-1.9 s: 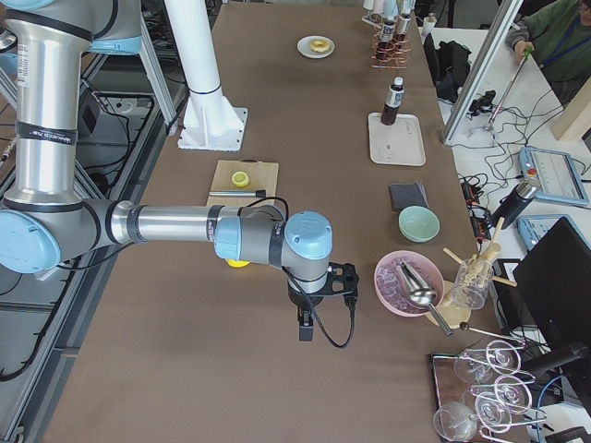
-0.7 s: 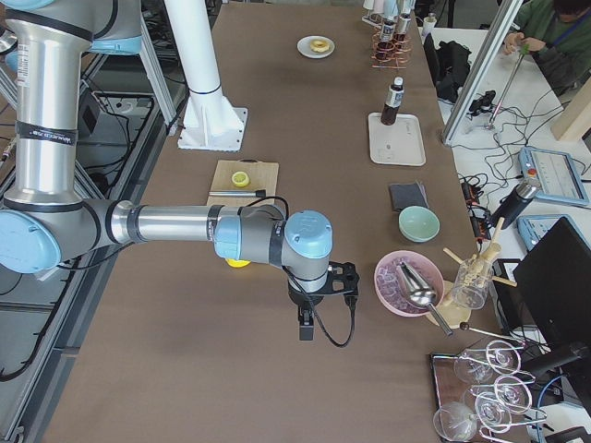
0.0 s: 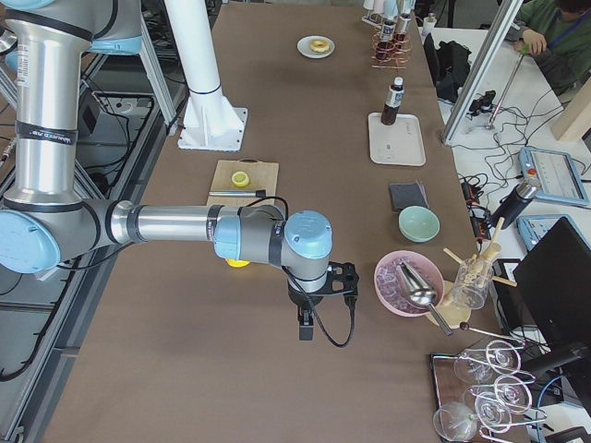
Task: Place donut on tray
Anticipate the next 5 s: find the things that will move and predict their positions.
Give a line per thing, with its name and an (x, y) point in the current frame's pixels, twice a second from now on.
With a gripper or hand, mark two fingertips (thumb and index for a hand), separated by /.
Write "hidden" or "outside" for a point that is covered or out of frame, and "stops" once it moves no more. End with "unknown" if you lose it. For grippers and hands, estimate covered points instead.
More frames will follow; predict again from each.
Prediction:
white plate: (316, 47) (316, 47) (316, 47) (316, 47) (316, 47) (316, 47) (315, 47) (313, 47) (317, 50) (321, 52) (324, 59)
glazed donut: (319, 45) (319, 45) (319, 45) (319, 45) (319, 45) (319, 45) (319, 45) (315, 47) (320, 49) (325, 52) (328, 58)
hand on the left: (523, 43)/(518, 49) (524, 44)/(520, 49) (526, 45)/(522, 50) (526, 45)/(522, 50) (526, 45)/(522, 50) (526, 45)/(522, 50) (526, 45)/(522, 50) (527, 45)/(522, 50) (531, 48)/(528, 55) (535, 51)/(533, 60) (538, 54)/(537, 64)
hand on the right: (525, 39)/(530, 51) (526, 41)/(530, 54) (527, 44)/(530, 57) (526, 44)/(529, 57) (526, 44)/(529, 57) (527, 44)/(529, 57) (527, 44)/(530, 57) (529, 44)/(532, 56) (546, 43)/(549, 46) (562, 41)/(566, 35) (576, 40)/(581, 27)
robot's left gripper: outside/(331, 0) outside/(334, 0) (329, 5)/(324, 11) (320, 28)/(316, 33) (313, 37)/(310, 42) (313, 40)/(310, 44) (312, 43)/(311, 44) (313, 43)/(313, 44) (319, 43)/(319, 43) (323, 41)/(323, 41) (322, 54)/(322, 54)
robot's right gripper: (305, 299)/(306, 334) (309, 292)/(310, 326) (317, 271)/(320, 304) (316, 269)/(318, 301) (315, 270)/(316, 303) (313, 271)/(314, 304) (312, 272)/(313, 305) (312, 273)/(313, 305) (320, 266)/(319, 298) (336, 231)/(333, 260) (346, 180)/(339, 204)

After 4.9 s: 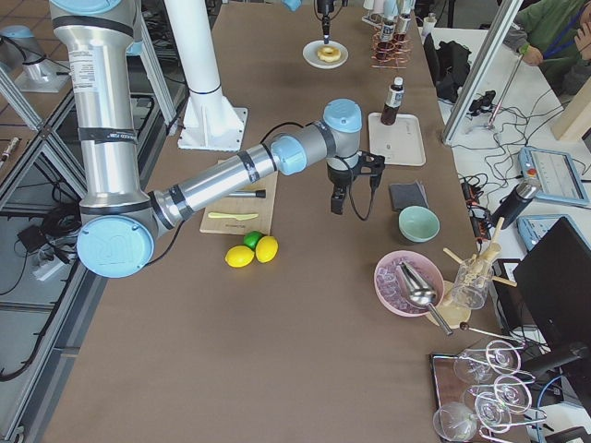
white plate: (325, 54) (320, 79) (315, 104) (312, 120) (313, 119) (314, 118) (317, 119) (320, 120) (341, 125) (374, 133) (393, 136)
glazed donut: (329, 54) (324, 77) (319, 101) (316, 117) (318, 117) (320, 116) (324, 117) (328, 118) (350, 124) (383, 132) (401, 136)
robot's left gripper: (323, 50)/(323, 50) (316, 81)/(316, 82) (306, 104)/(306, 105) (305, 107)/(305, 107) (305, 107)/(305, 107) (305, 107)/(305, 107) (305, 104)/(306, 106) (312, 87)/(312, 92) (320, 67)/(319, 72) (325, 59)/(322, 65) (327, 56)/(324, 62)
robot's right gripper: (346, 187)/(339, 212) (342, 143)/(335, 163) (329, 116)/(323, 136) (319, 124)/(314, 141) (315, 128)/(311, 142) (313, 134)/(312, 137) (313, 132)/(312, 133) (313, 133)/(313, 133) (331, 137)/(330, 138) (363, 145)/(362, 145) (384, 147)/(383, 147)

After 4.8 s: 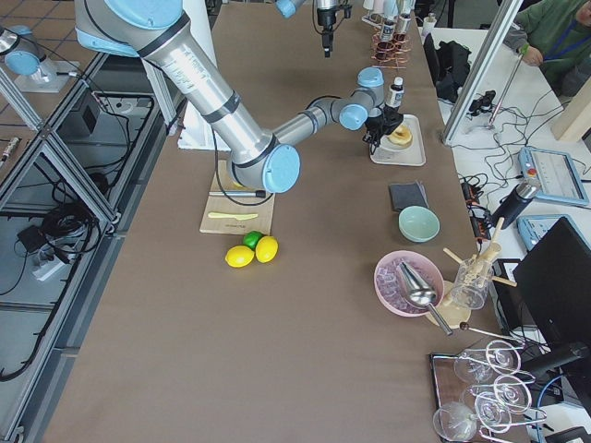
hand on the left: (539, 54)/(537, 64) (539, 54)/(537, 64) (539, 54)/(537, 64) (539, 54)/(537, 64) (539, 54)/(537, 64) (539, 54)/(537, 64) (539, 54)/(537, 64) (539, 54)/(537, 63) (536, 51)/(532, 60) (533, 49)/(527, 56) (530, 46)/(522, 54)
robot's left gripper: (326, 57)/(324, 62) (327, 56)/(324, 61) (328, 55)/(324, 61) (338, 28)/(332, 35) outside/(337, 5) outside outside outside/(327, 0) stops
robot's right gripper: (378, 146)/(377, 146) (387, 146)/(387, 147) (390, 146)/(382, 157) (385, 174)/(379, 193) (366, 225)/(367, 249) (335, 284)/(340, 315) (324, 299)/(328, 332) stops

